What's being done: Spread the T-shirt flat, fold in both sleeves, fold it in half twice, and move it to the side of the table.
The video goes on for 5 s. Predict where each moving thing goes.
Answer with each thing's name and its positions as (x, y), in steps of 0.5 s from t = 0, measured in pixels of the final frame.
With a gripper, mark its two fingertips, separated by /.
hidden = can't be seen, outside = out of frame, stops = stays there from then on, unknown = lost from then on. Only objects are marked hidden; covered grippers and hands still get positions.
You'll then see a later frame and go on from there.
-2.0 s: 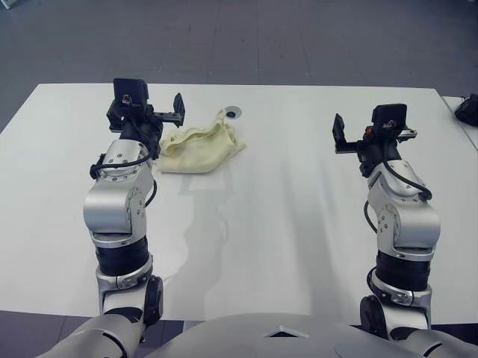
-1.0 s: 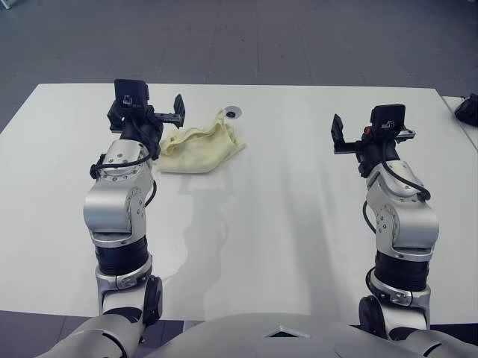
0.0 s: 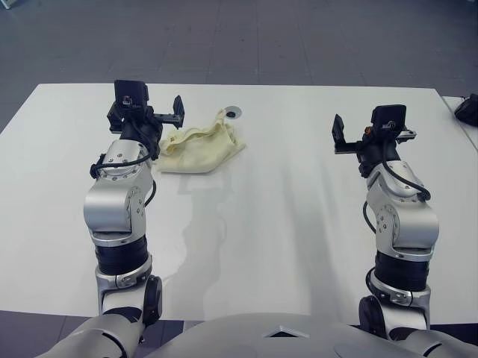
pale yellow T-shirt: (198, 148) (198, 148) (198, 148) (220, 167) (234, 189) (232, 190) (232, 190) (232, 190) (237, 192) (241, 193) (243, 193)
left gripper: (118, 97)/(178, 95) (118, 97)/(178, 95) (151, 92)/(193, 109) (207, 131)/(229, 160) (225, 138)/(246, 172) (214, 102)/(239, 141) (203, 89)/(231, 129) (197, 88)/(225, 127) (182, 96)/(206, 137) (203, 122)/(205, 159) (218, 152)/(209, 172)
right gripper: (337, 114)/(399, 111) (337, 113)/(399, 110) (337, 112)/(399, 110) (339, 109)/(402, 106) (306, 149)/(347, 123) (270, 194)/(274, 151) (268, 197)/(265, 163) (266, 199)/(263, 182) (273, 198)/(270, 191) (279, 196)/(277, 191) (280, 194)/(277, 188)

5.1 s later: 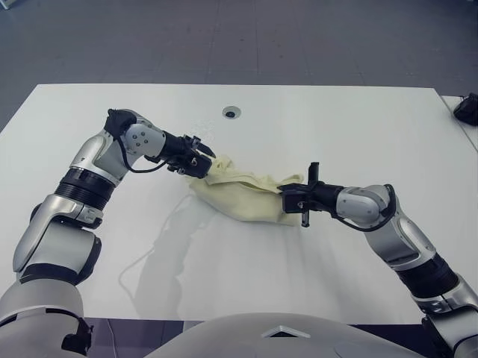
pale yellow T-shirt: (243, 193) (247, 190) (272, 121) (261, 53) (264, 92) (261, 160) (258, 203) (258, 220) stops
left gripper: (216, 157)/(208, 173) (207, 171)/(205, 174) (228, 77)/(228, 80) outside (205, 77)/(205, 81) (203, 142)/(202, 146) (198, 213)/(196, 219) (193, 260)/(190, 268) (178, 186)/(177, 216) (168, 194)/(172, 234) (172, 195)/(175, 235)
right gripper: (279, 193)/(277, 188) (285, 181)/(283, 177) (308, 75)/(308, 71) outside (329, 86)/(327, 79) (325, 156)/(327, 148) (314, 239)/(316, 230) (300, 301)/(299, 291) (339, 242)/(344, 214) (334, 236)/(349, 198) (325, 241)/(339, 204)

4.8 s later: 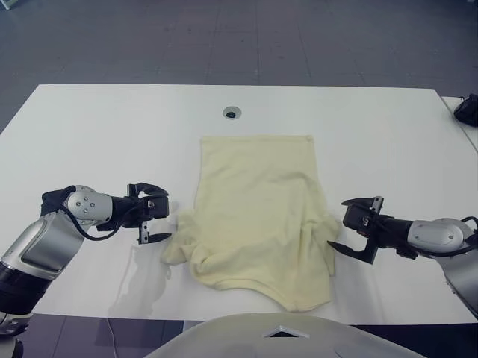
pale yellow T-shirt: (256, 222) (256, 222) (258, 222) (262, 222) (263, 219) (263, 219) (263, 219) (263, 219) (263, 219) (247, 213) (251, 214)
left gripper: (169, 195)/(172, 234) (176, 195)/(179, 236) (176, 198)/(175, 239) (167, 180)/(171, 219) (161, 171)/(170, 208) (144, 171)/(167, 197) (160, 214)/(178, 225) (165, 222)/(168, 225) (164, 219)/(164, 222) (143, 200)/(144, 202) (181, 201)/(182, 204)
right gripper: (326, 241)/(341, 204) (324, 241)/(338, 204) (334, 242)/(346, 204) (351, 233)/(364, 195) (358, 221)/(373, 185) (351, 201)/(378, 169) (344, 192)/(381, 167) (340, 194)/(376, 169) (342, 192)/(377, 165) (344, 186)/(381, 160) (340, 188)/(375, 161)

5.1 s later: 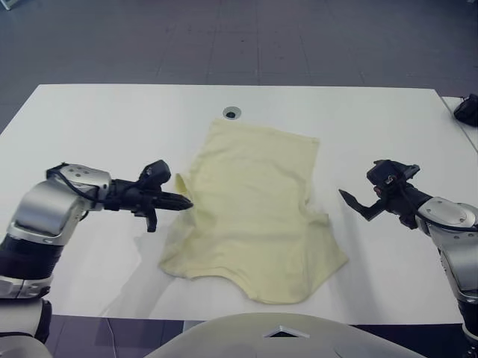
pale yellow T-shirt: (252, 214) (253, 214) (253, 214) (253, 214) (254, 213) (258, 211) (264, 208) (259, 206) stops
left gripper: (191, 201)/(193, 205) (183, 176)/(192, 181) (146, 134)/(172, 143) (132, 127)/(169, 137) (134, 134)/(170, 144) (135, 139)/(171, 150) (137, 141)/(173, 153) (145, 143)/(180, 155) (158, 157)/(181, 180) (173, 178)/(180, 218) (192, 227)/(186, 266)
right gripper: (338, 189)/(373, 162) (334, 214)/(367, 193) (329, 251)/(355, 239) (330, 258)/(345, 250) (339, 252)/(346, 248) (347, 237)/(349, 234) (340, 216)/(342, 214) (296, 212)/(298, 210) (301, 222)/(306, 210) (331, 237)/(341, 212) (332, 285)/(333, 250)

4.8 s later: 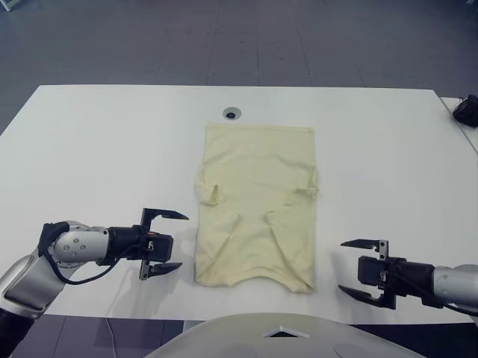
pale yellow T-shirt: (257, 206) (257, 207) (257, 208) (257, 212) (256, 223) (256, 234) (255, 225) (254, 202) (253, 191) (253, 187) (253, 184)
left gripper: (189, 219)/(182, 263) (196, 238)/(190, 270) (202, 257)/(198, 276) (205, 275)/(202, 285) (204, 291)/(202, 300) (202, 307)/(202, 314) (205, 265)/(206, 272) (211, 185)/(214, 191) (216, 149)/(219, 154) (216, 142)/(218, 146) (213, 142)/(216, 145)
right gripper: (338, 285)/(340, 245) (325, 286)/(324, 255) (312, 287)/(309, 266) (308, 292)/(304, 278) (318, 302)/(314, 291) (328, 313)/(324, 305) (323, 267)/(321, 259) (309, 183)/(311, 175) (297, 150)/(301, 143) (292, 148)/(296, 142) (290, 150)/(294, 145)

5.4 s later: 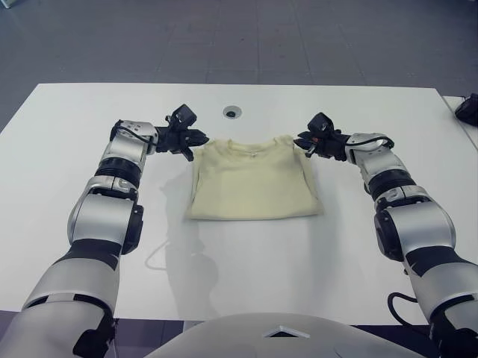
pale yellow T-shirt: (253, 181) (253, 181) (256, 185) (260, 200) (262, 191) (261, 191) (258, 193) (249, 194) stops
left gripper: (206, 135)/(209, 139) (210, 134)/(220, 156) (205, 165)/(213, 202) (196, 151)/(203, 187) (210, 127)/(218, 165) (215, 147)/(223, 187) (203, 140)/(214, 181) (196, 138)/(205, 180) (208, 197)/(206, 243) (218, 228)/(216, 256) (217, 233)/(215, 243)
right gripper: (293, 141)/(297, 135) (290, 136)/(302, 116) (291, 175)/(300, 139) (293, 209)/(294, 169) (282, 197)/(288, 154) (312, 199)/(318, 158) (297, 227)/(298, 187) (271, 231)/(273, 189) (287, 227)/(296, 182) (292, 234)/(301, 189) (296, 259)/(296, 211)

